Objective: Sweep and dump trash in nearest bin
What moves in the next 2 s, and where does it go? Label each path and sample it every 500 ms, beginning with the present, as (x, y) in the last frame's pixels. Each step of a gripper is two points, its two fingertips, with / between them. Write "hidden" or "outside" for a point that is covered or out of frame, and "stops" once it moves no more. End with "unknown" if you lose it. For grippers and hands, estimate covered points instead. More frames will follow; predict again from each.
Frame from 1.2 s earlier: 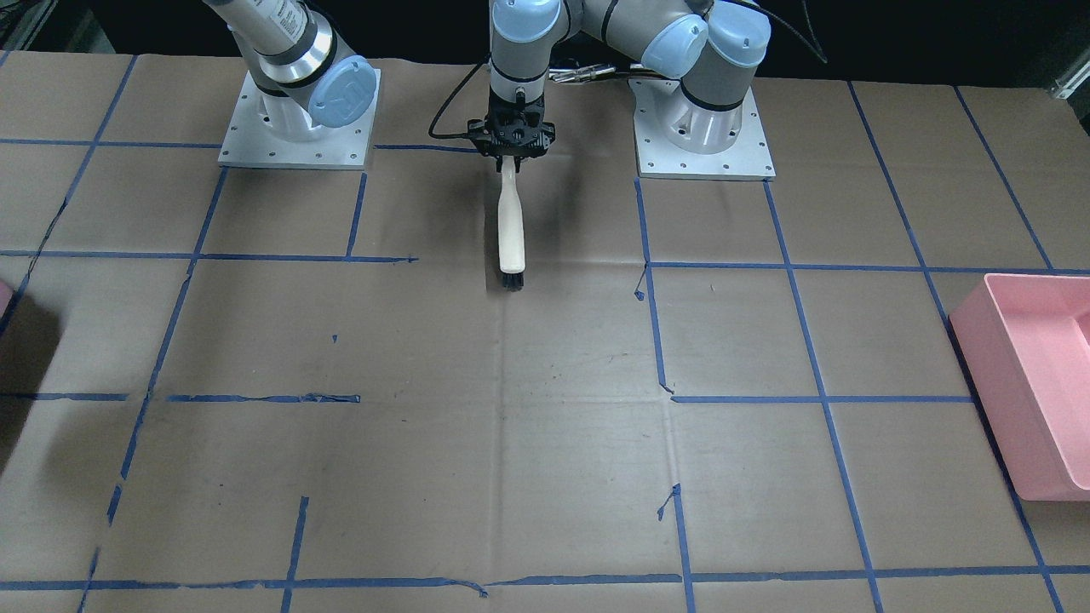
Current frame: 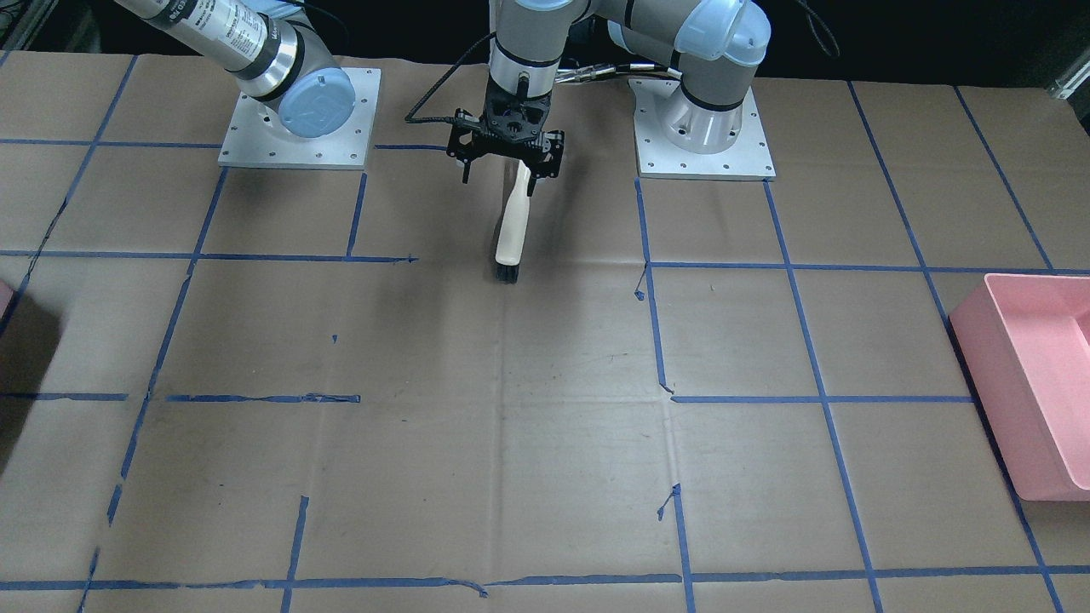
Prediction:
robot's left gripper: (525, 190)/(469, 180) (567, 211)/(500, 197) (615, 216)/(539, 205) (682, 230)/(603, 222) (716, 233)/(634, 227)

